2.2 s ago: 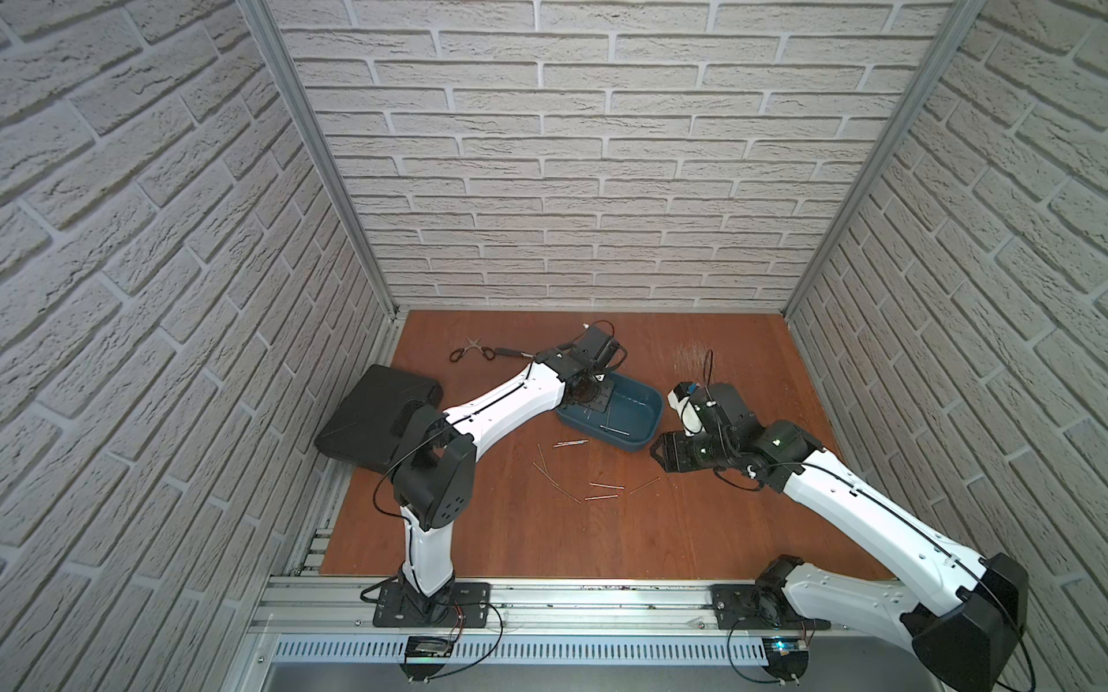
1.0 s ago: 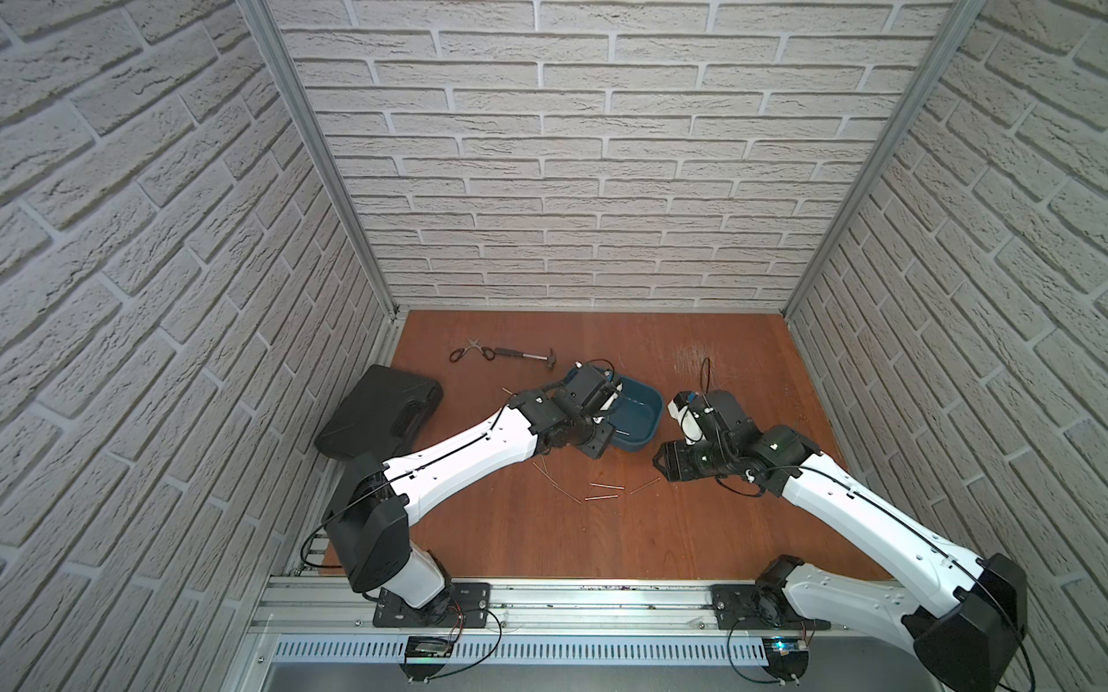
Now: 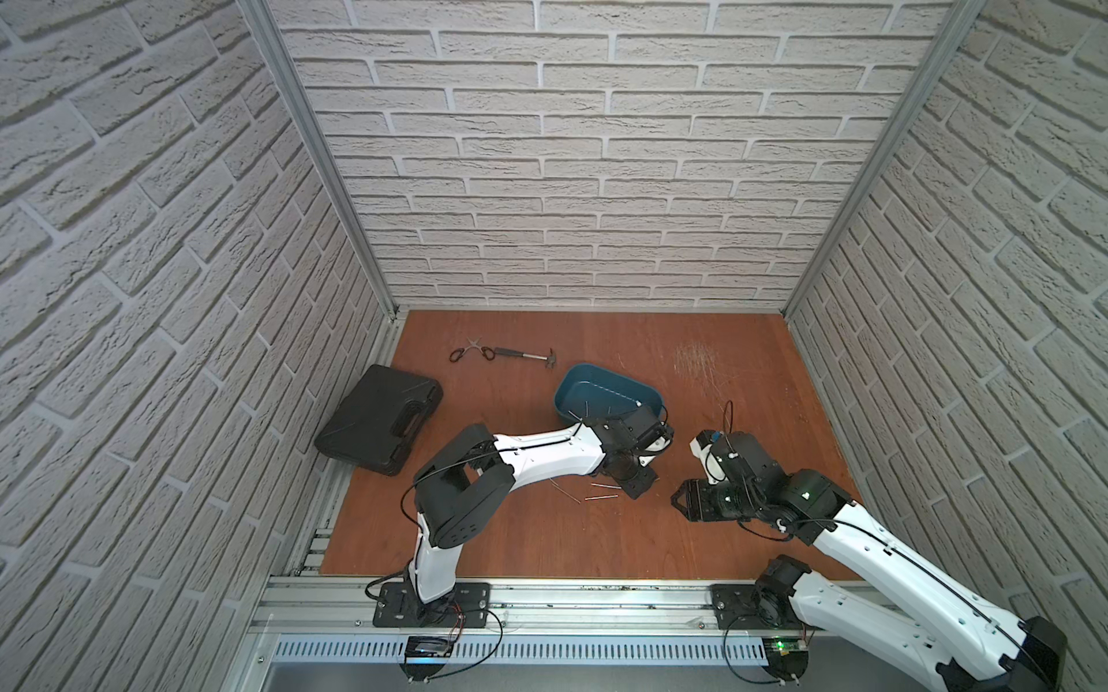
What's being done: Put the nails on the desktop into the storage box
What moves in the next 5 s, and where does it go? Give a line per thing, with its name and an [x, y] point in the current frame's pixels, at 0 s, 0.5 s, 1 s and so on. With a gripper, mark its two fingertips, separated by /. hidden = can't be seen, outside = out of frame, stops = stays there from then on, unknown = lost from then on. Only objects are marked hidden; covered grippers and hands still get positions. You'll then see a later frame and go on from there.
robot's left gripper: [634, 474]/[649, 489] [650, 475]/[659, 485] [652, 478]/[659, 485] [660, 484]/[660, 484] [649, 486]/[649, 486] [646, 479]/[646, 479] [640, 445]/[640, 445] [615, 384]/[615, 384] [603, 367]/[623, 378] [554, 379]/[592, 395] [524, 461]/[564, 474]
robot's right gripper: [673, 502]/[696, 501] [681, 510]/[704, 510] [681, 511]/[705, 511] [684, 511]/[707, 511] [684, 511]/[707, 511] [676, 515]/[699, 515] [669, 500]/[692, 500] [653, 478]/[676, 477] [649, 474]/[672, 471] [630, 481]/[649, 476] [615, 489]/[625, 486]

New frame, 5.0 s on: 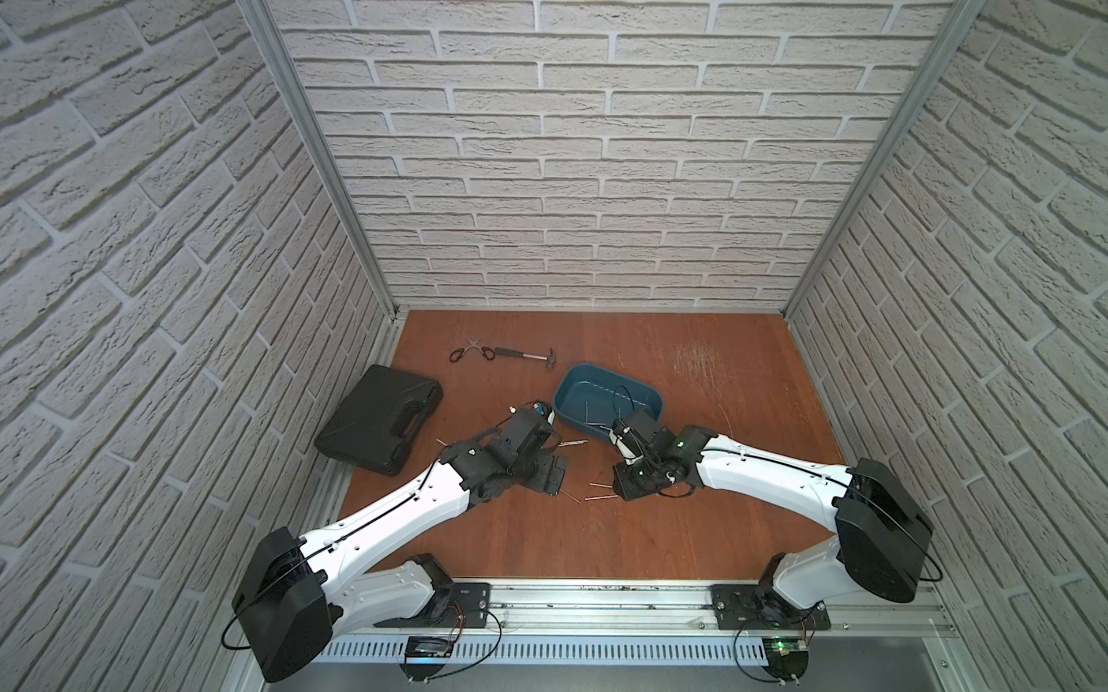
thin metal nail: [606, 486] [606, 486] [606, 486] [606, 486] [604, 485] [607, 484] [610, 483] [616, 440] [614, 419] [604, 400] hidden
robot's left gripper: [523, 456]/[563, 470] [533, 478]/[573, 491] [533, 476]/[573, 489] [534, 475]/[574, 488] [533, 477]/[573, 490] [534, 477]/[574, 490] [533, 476]/[573, 489] [524, 468]/[566, 479] [512, 478]/[554, 487] [509, 481]/[551, 489] [501, 486]/[542, 488]
robot's right gripper: [615, 489]/[626, 486] [617, 489]/[624, 488] [620, 489]/[627, 487] [621, 488]/[627, 487] [621, 486]/[624, 485] [625, 486]/[625, 486] [632, 481]/[632, 481] [635, 437]/[636, 437] [631, 400]/[638, 399] [621, 403]/[634, 400] [586, 449]/[596, 443]

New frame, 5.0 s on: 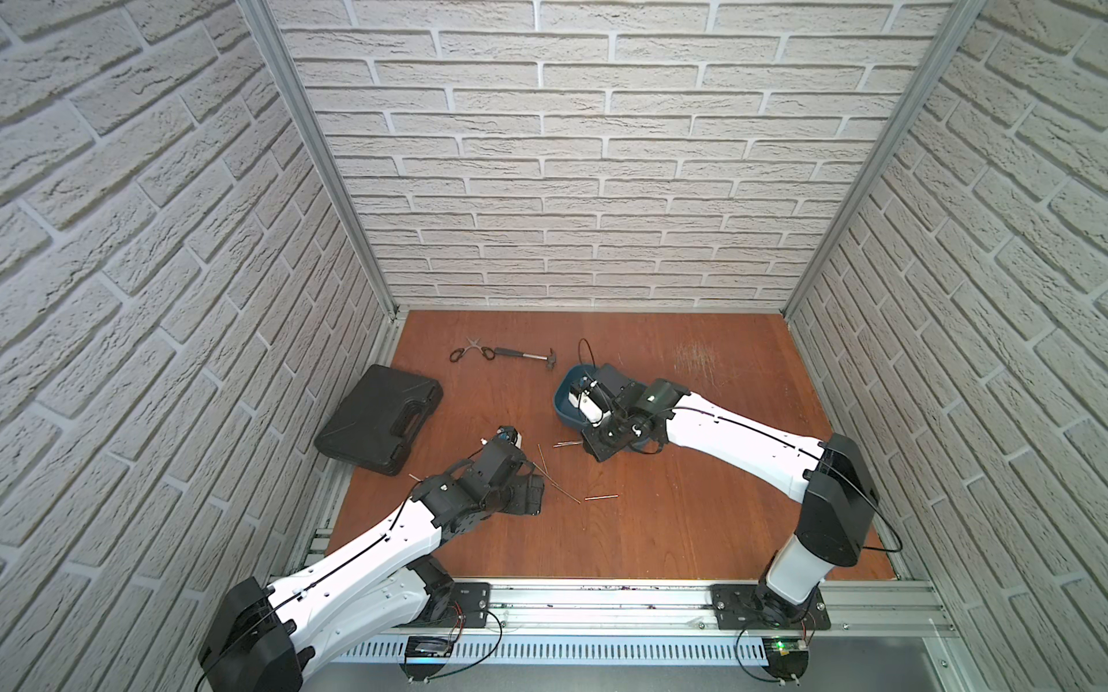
robot's left gripper: [501, 486]/[542, 488] [495, 492]/[536, 492] [492, 501]/[533, 499] [492, 503]/[533, 500] [492, 503]/[533, 500] [492, 503]/[533, 500] [493, 502]/[534, 499] [499, 487]/[539, 485] [509, 459]/[549, 458] [508, 455]/[546, 451] [507, 466]/[545, 461]
robot's right gripper: [586, 449]/[596, 443] [568, 492]/[577, 485] [569, 501]/[577, 494] [570, 499]/[576, 494] [572, 498]/[572, 498] [577, 501]/[578, 501] [580, 495]/[581, 495] [592, 475]/[593, 474] [610, 403]/[611, 402] [602, 398]/[615, 391] [578, 444]/[590, 434]

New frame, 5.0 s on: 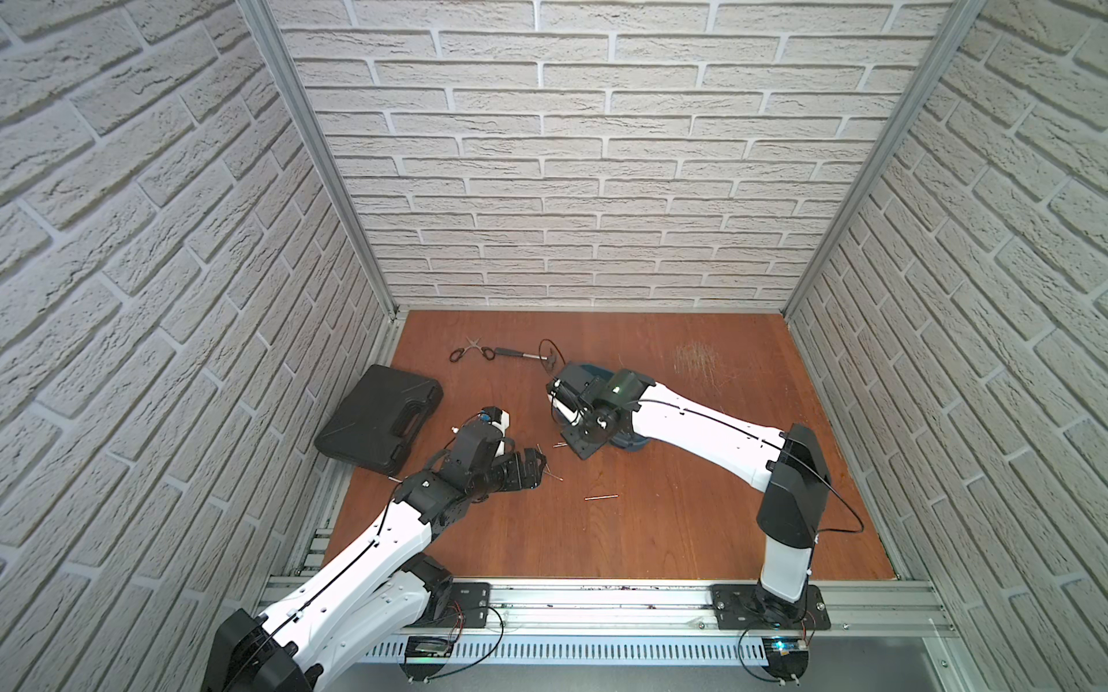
thin metal nail: [601, 498] hidden hidden hidden hidden hidden [604, 503] [602, 504] [601, 491] [606, 450] [618, 400]
robot's right gripper: [578, 444]/[590, 434] [594, 494]/[605, 484] [584, 504]/[595, 495] [586, 505]/[597, 491] [589, 512]/[598, 497] [589, 505]/[597, 493] [590, 501]/[591, 499] [589, 499]/[589, 499] [588, 486]/[588, 486] [595, 434]/[595, 434] [606, 384]/[607, 384]

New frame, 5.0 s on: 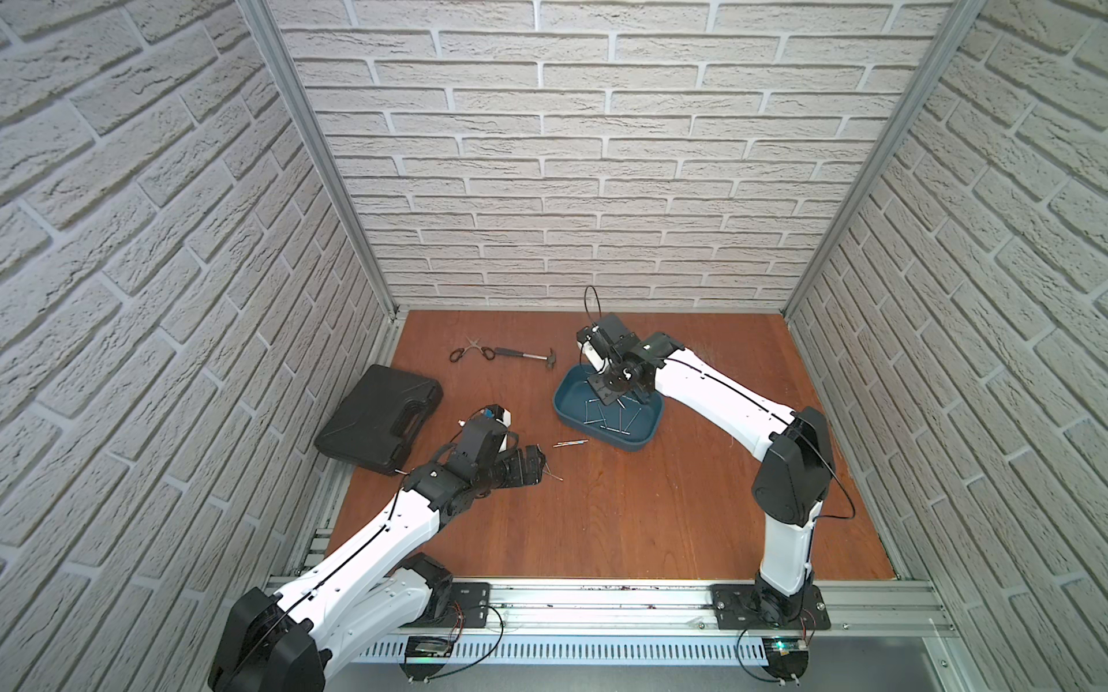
robot's left gripper: [506, 466]/[544, 460] [504, 468]/[543, 461] [496, 474]/[535, 465] [487, 504]/[525, 491] stops
robot's right gripper: [606, 384]/[607, 384] [597, 390]/[613, 379] [564, 440]/[575, 429] [531, 469]/[540, 459] [533, 473]/[541, 463] [533, 472]/[541, 462] [536, 468]/[539, 465] [536, 470]/[536, 470] [533, 474]/[533, 473] [530, 463]/[530, 463] [544, 449]/[544, 449]

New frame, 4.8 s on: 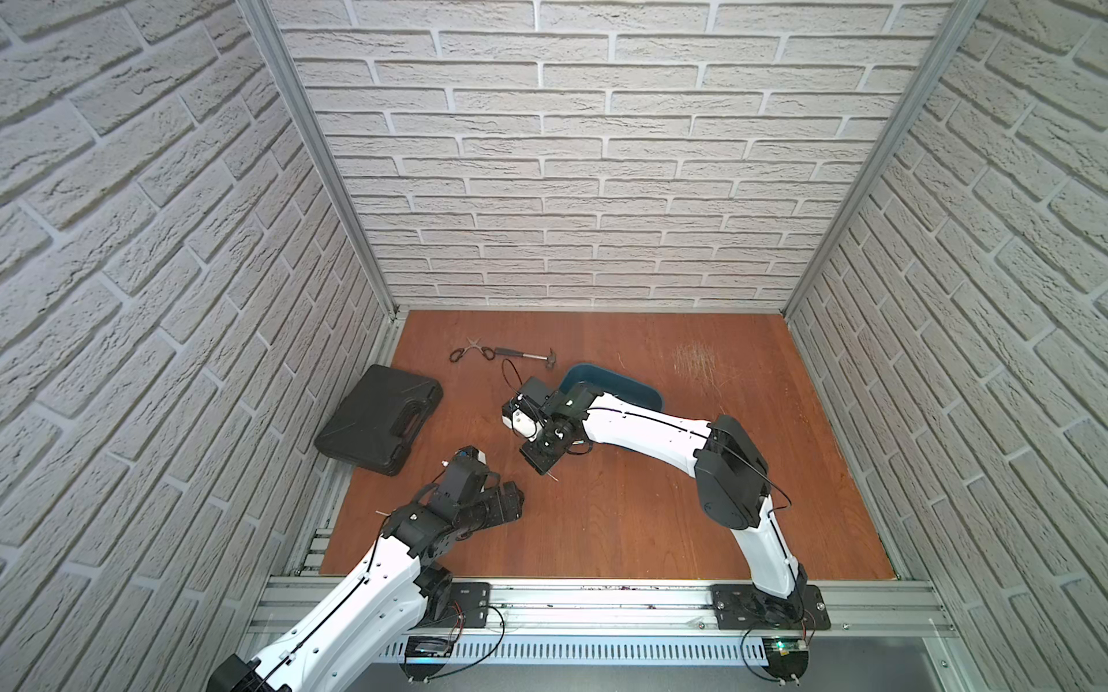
thin metal nail: [551, 474] [573, 442] [601, 408] [604, 416] hidden hidden hidden hidden hidden hidden hidden
robot's left gripper: [485, 511]/[523, 498] [494, 486]/[532, 475] [503, 464]/[540, 455] [502, 464]/[539, 454] [493, 482]/[530, 473] [487, 495]/[525, 485] [487, 498]/[524, 487] [486, 499]/[524, 488] [486, 499]/[524, 488] [487, 500]/[524, 489] [498, 470]/[536, 460]
robot's right gripper: [536, 460]/[536, 460] [572, 413]/[573, 412] [598, 384]/[599, 383] [586, 397]/[599, 387] [537, 434]/[548, 426] [535, 449]/[545, 442] [536, 453]/[545, 447] [536, 453]/[542, 449] [540, 452]/[540, 452] [542, 454]/[542, 454] [555, 432]/[555, 432]

